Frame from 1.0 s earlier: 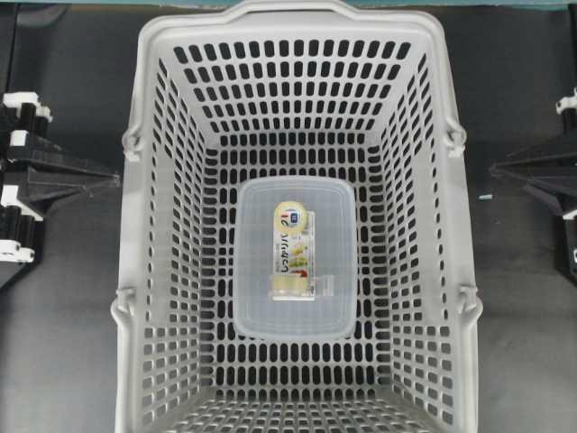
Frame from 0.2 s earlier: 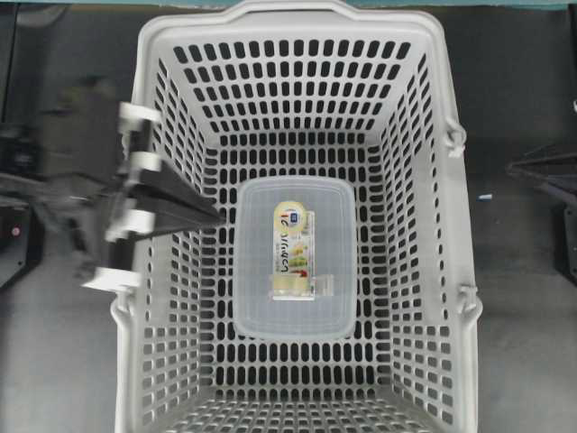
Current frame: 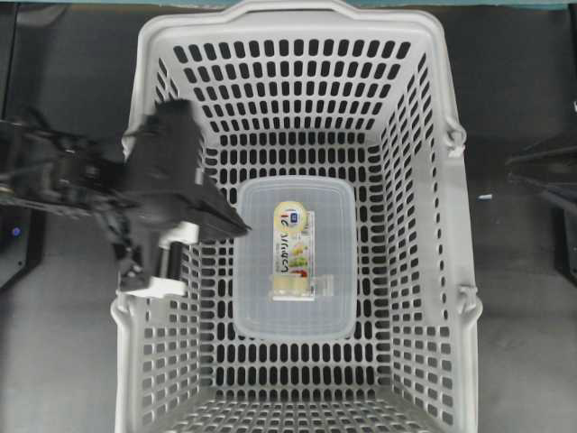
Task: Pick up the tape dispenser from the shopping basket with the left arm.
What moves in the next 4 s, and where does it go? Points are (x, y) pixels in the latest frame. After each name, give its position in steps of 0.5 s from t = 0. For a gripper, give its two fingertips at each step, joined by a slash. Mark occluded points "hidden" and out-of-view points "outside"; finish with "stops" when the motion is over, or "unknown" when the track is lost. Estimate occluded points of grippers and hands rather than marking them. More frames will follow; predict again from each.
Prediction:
clear tape dispenser with yellowish tape: (302, 286) (302, 286) (302, 286) (306, 283) (308, 245) (306, 240) (304, 248) (302, 256) (301, 259)
left gripper: (250, 227)/(248, 233) (271, 219)/(273, 287) (287, 236)/(285, 306) (293, 257)/(293, 295) (291, 230)/(293, 261) (289, 224)/(291, 256) (288, 232)/(291, 263) (288, 242)/(291, 272) (288, 245)/(291, 274)
right gripper: (507, 161)/(508, 177) (505, 139)/(516, 199) (505, 139)/(513, 199) (504, 141)/(512, 200) (503, 142)/(511, 200) (505, 141)/(512, 200) stops

